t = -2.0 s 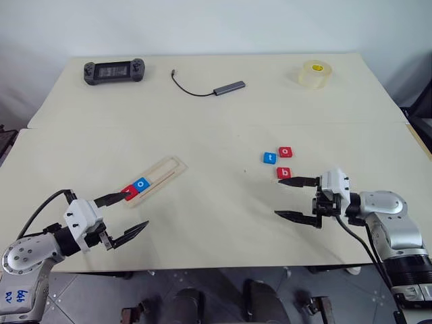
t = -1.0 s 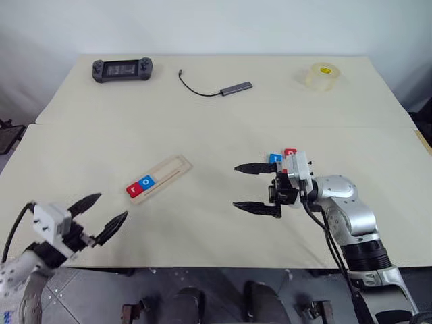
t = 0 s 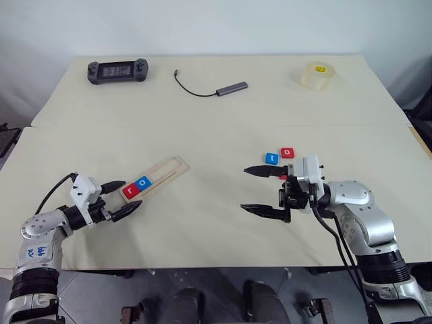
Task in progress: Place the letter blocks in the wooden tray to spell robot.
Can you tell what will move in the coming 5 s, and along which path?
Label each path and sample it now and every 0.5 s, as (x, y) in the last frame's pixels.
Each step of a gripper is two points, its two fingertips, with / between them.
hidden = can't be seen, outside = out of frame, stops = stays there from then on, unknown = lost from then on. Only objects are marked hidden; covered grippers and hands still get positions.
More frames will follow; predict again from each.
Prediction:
wooden tray: (155, 181) (173, 183) (236, 194) stops
red letter r block: (131, 191) (148, 191) (209, 191) stops
blue letter o block: (143, 183) (162, 185) (223, 191) stops
red letter b block: (286, 173) (286, 174) (287, 174) (288, 174) (283, 172) (289, 175) (287, 174) (290, 179) (294, 186) (298, 194) (298, 194)
left gripper: (126, 182)/(142, 200) (146, 183)/(157, 203) (209, 180)/(210, 206) (188, 185)/(191, 213) (171, 187)/(178, 217) (180, 186)/(189, 217) (180, 186)/(190, 217) (187, 186)/(195, 217) (195, 186)/(201, 218) (203, 186)/(207, 219) (198, 187)/(203, 221)
right gripper: (244, 170)/(240, 205) (256, 176)/(251, 210) (304, 198)/(294, 229) (350, 205)/(327, 228) (334, 158)/(308, 179) (308, 150)/(286, 165) (298, 156)/(279, 169) (297, 171)/(277, 182) (301, 179)/(282, 191) (305, 188)/(288, 199) (304, 185)/(294, 199)

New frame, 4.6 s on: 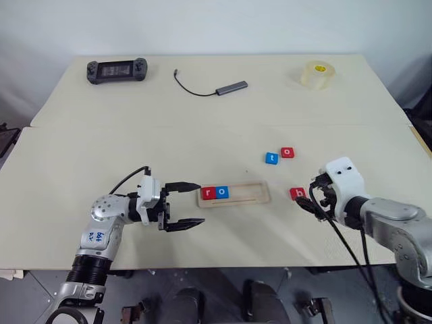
red letter b block: (298, 194) (298, 194) (290, 193) (250, 188) (236, 188) (235, 191) (238, 191) (237, 191) (235, 190) stops
left gripper: (201, 186)/(205, 219) (197, 188)/(203, 221) (193, 189)/(200, 223) (192, 190)/(200, 223) (190, 191)/(200, 223) (187, 190)/(198, 222) (185, 188)/(196, 220) (183, 183)/(195, 213) (184, 180)/(196, 208) stops
right gripper: (313, 187)/(296, 198) (301, 185)/(294, 200) (284, 183)/(285, 200) (245, 180)/(246, 195) (231, 181)/(232, 195) (238, 180)/(239, 197) (280, 173)/(273, 192) (339, 188)/(316, 203) (337, 169)/(310, 181) (313, 145)/(290, 155) (301, 141)/(279, 148)

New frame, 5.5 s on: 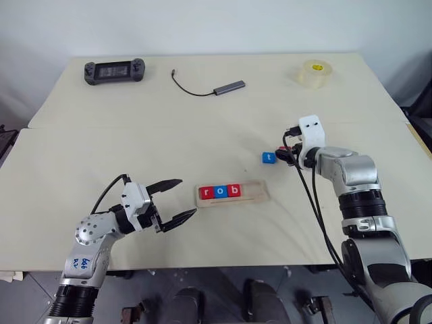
red letter o block: (285, 151) (292, 171) (298, 197) (293, 196) (281, 188) (269, 180) (252, 187) (251, 190) (249, 190) (242, 192) (243, 192)
left gripper: (183, 180)/(198, 209) (188, 178)/(201, 208) (193, 181)/(202, 211) (190, 183)/(200, 214) (189, 186)/(199, 217) (187, 188)/(198, 221) (185, 187)/(198, 219) (184, 186)/(197, 218) (182, 186)/(196, 217) (180, 185)/(194, 215) (181, 183)/(194, 213)
right gripper: (292, 147)/(275, 153) (299, 169)/(285, 172) (311, 188)/(293, 193) (310, 176)/(292, 187) (289, 174)/(281, 187) (269, 173)/(269, 188) (251, 173)/(254, 193) (253, 176)/(256, 193) (257, 187)/(258, 189) (253, 189)/(252, 194) (285, 178)/(279, 190)

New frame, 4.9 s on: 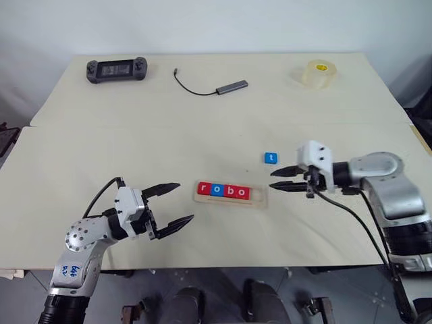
blue letter t block: (271, 158) (271, 158) (268, 157) (268, 157) (277, 165) (300, 185) (306, 191) (306, 192) (304, 190) (267, 190) (263, 193)
left gripper: (180, 184)/(194, 215) (182, 177)/(194, 207) (184, 176)/(196, 205) (182, 178)/(196, 208) (185, 177)/(198, 208) (194, 175)/(204, 205) (196, 177)/(205, 207) (194, 182)/(204, 213) (190, 182)/(200, 213) (188, 182)/(200, 213) (185, 181)/(197, 212)
right gripper: (270, 174)/(269, 186) (343, 191)/(318, 210) (317, 153)/(293, 169) (288, 154)/(267, 161) (285, 164)/(268, 166) (308, 184)/(291, 185) (313, 183)/(294, 191) (306, 176)/(308, 202) (301, 183)/(304, 197) (264, 183)/(265, 198) (272, 182)/(271, 202)

